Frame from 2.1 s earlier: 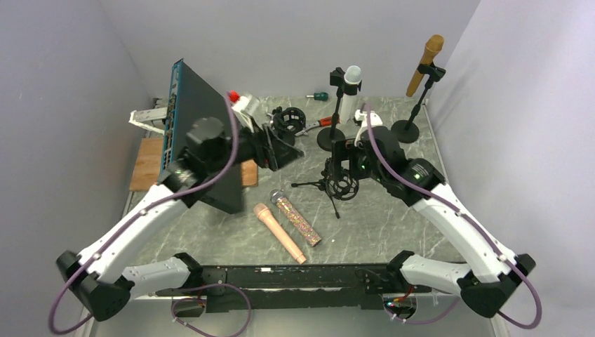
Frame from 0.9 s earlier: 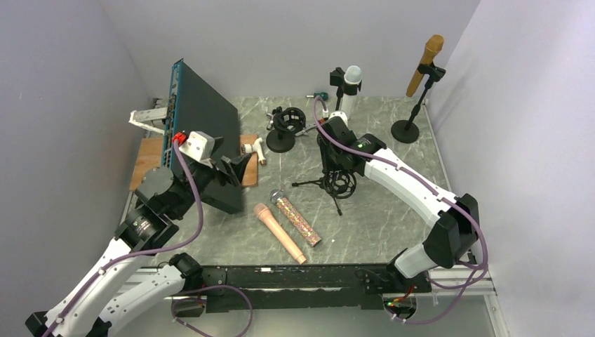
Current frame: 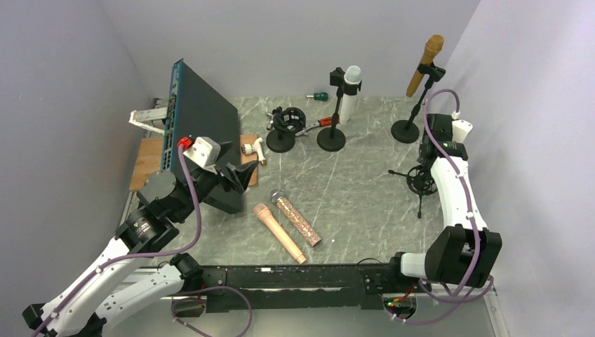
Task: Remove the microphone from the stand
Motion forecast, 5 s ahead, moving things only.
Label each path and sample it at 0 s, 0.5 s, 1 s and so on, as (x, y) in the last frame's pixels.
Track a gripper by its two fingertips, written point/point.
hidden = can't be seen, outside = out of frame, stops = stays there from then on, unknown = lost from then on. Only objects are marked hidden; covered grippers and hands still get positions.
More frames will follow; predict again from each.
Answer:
white microphone: (350, 94) (350, 94) (350, 94) (350, 94) (350, 94) (349, 97) (347, 114) (344, 139) (343, 147) stops
black round-base stand with ring holder: (335, 115) (335, 115) (335, 115) (335, 115) (335, 115) (334, 118) (332, 137) (329, 162) (327, 168) stops
robot's left gripper: (234, 143)/(258, 159) (236, 144)/(260, 160) (237, 143)/(261, 160) (236, 143)/(261, 158) (237, 143)/(261, 158) (238, 143)/(262, 158) (244, 145)/(268, 162) (271, 155)/(289, 180) (305, 139)/(316, 169) (327, 125)/(331, 156) (326, 128)/(326, 156)
robot's right gripper: (432, 164)/(442, 170) (422, 158)/(448, 171) (385, 117)/(415, 124) (340, 114)/(360, 110) (341, 106)/(354, 102) (342, 105)/(349, 103) (338, 129)/(345, 125) (336, 161)/(342, 156) (334, 164)/(339, 158) stops

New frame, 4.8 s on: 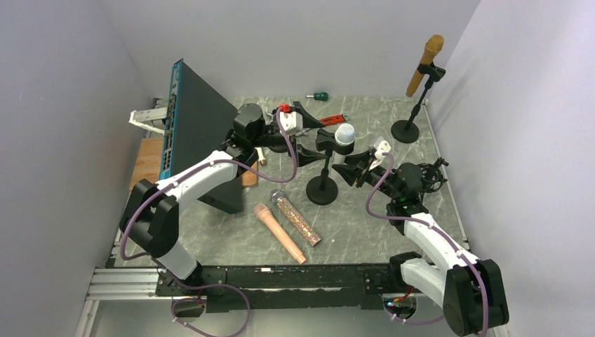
white microphone: (342, 147) (344, 149) (345, 146) (344, 141) (342, 130) (344, 120) (348, 121) (343, 118) (345, 126) (348, 132) (348, 132)
robot's left gripper: (325, 127)/(327, 156) (328, 139)/(328, 142) (326, 132)/(327, 141) (323, 129)/(324, 139) (319, 123)/(321, 133) (325, 125)/(327, 138) (331, 129)/(334, 142) (324, 126)/(327, 138) (326, 129)/(329, 143) (325, 132)/(329, 152) (327, 126)/(332, 147)
robot's right gripper: (333, 164)/(338, 158) (333, 165)/(338, 159) (342, 166)/(348, 161) (341, 159)/(348, 154) (338, 152)/(345, 147) (336, 136)/(343, 130) (351, 145)/(359, 141) (338, 140)/(352, 132) (348, 148)/(375, 140) (343, 123)/(370, 110) (331, 126)/(352, 113)

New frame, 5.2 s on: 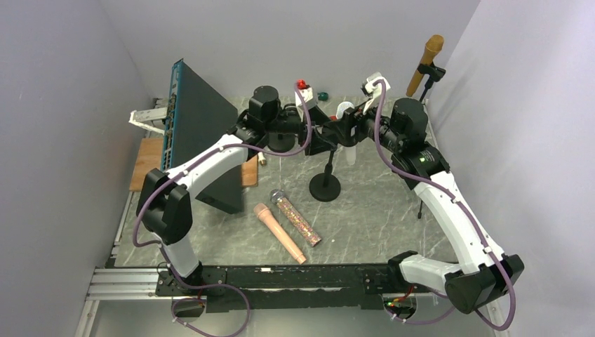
white microphone: (348, 132) (349, 131) (364, 102) (389, 113) (398, 135) (395, 146) (395, 153) (394, 161) (390, 172) (377, 189) (363, 201)
black round-base stand with ring holder: (329, 165) (335, 165) (334, 163) (333, 162) (332, 161) (332, 162) (332, 165) (332, 154) (327, 127) (324, 120) (324, 120)
robot's left gripper: (333, 125)/(337, 147) (336, 135)/(337, 141) (335, 132)/(336, 143) (331, 127)/(336, 146) (328, 116)/(336, 140) (342, 122)/(345, 137) (334, 143)/(338, 157) (333, 128)/(341, 139) (325, 97)/(334, 107) (315, 100)/(334, 117) (262, 89)/(289, 110)
robot's right gripper: (330, 122)/(346, 111) (330, 122)/(343, 113) (345, 89)/(361, 79) (403, 80)/(425, 77) (388, 120)/(407, 117) (391, 124)/(410, 121) (388, 133)/(406, 130) (388, 139)/(406, 136) (382, 148)/(400, 145) (368, 162)/(383, 159) (355, 173)/(370, 170)

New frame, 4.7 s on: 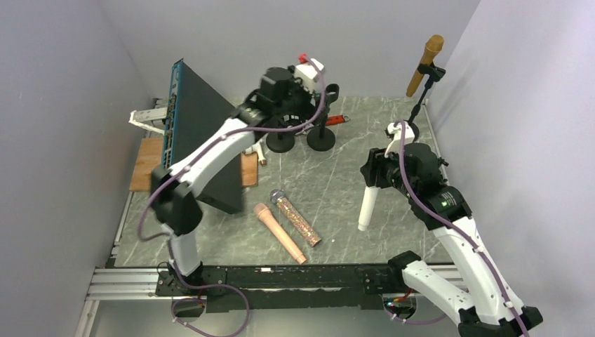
white microphone: (372, 195) (358, 204) (330, 218) (317, 217) (313, 217) stops
robot's left gripper: (308, 92)/(329, 110) (246, 110)/(275, 127) (242, 112)/(273, 129) stops
robot's right gripper: (363, 168)/(378, 165) (348, 178)/(361, 175) (317, 198)/(329, 193) (300, 201)/(311, 194) (296, 201)/(307, 195) (292, 200)/(307, 192) (291, 193)/(306, 186) (299, 177)/(319, 170) (333, 155)/(363, 153) (376, 109)/(412, 114) (417, 76)/(450, 89)

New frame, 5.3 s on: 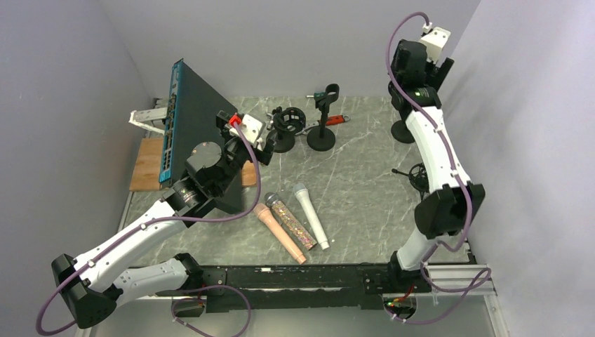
gold microphone: hidden (425, 64) (425, 64) (425, 64) (423, 62) (422, 61) (421, 61) (421, 61) (422, 59) (405, 59) (375, 90)
black round-base stand with clip: (416, 108) (416, 108) (416, 108) (416, 108) (415, 107) (412, 106) (411, 106) (411, 106) (411, 104) (407, 106) (377, 136)
robot's right gripper: (407, 65)/(436, 78) (392, 69)/(414, 84) (391, 85)/(410, 96) (397, 84)/(415, 92) (398, 89)/(415, 94) (401, 91)/(406, 93) (395, 96)/(405, 98) (396, 82)/(416, 87) (405, 75)/(421, 80) (403, 84)/(410, 86) (363, 113)/(372, 113)

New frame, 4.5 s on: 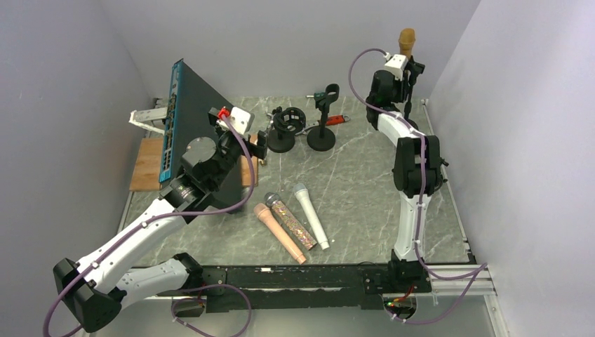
gold microphone: (403, 59) (372, 93) (343, 122) (336, 132) (329, 140) (330, 137) (331, 137) (328, 139) (326, 146) (326, 150) (315, 145)
black round-base stand with clip: (407, 106) (374, 138) (346, 163) (337, 171) (336, 174) (336, 173) (337, 172) (337, 174) (337, 180) stops
robot's left gripper: (239, 113)/(269, 127) (239, 114)/(268, 128) (242, 116)/(271, 129) (260, 119)/(286, 136) (282, 127)/(303, 145) (304, 129)/(326, 150) (318, 116)/(345, 131) (332, 115)/(346, 125) (326, 130)/(335, 144) (329, 138)/(337, 153) (329, 137)/(336, 152)
robot's right gripper: (401, 87)/(408, 88) (360, 118)/(369, 118) (324, 148)/(333, 146) (318, 156)/(330, 154) (326, 165)/(353, 163) (338, 175)/(366, 174) (351, 177)/(379, 176) (353, 182)/(381, 180) (334, 181)/(360, 167) (327, 165)/(345, 152) (329, 164)/(343, 154)

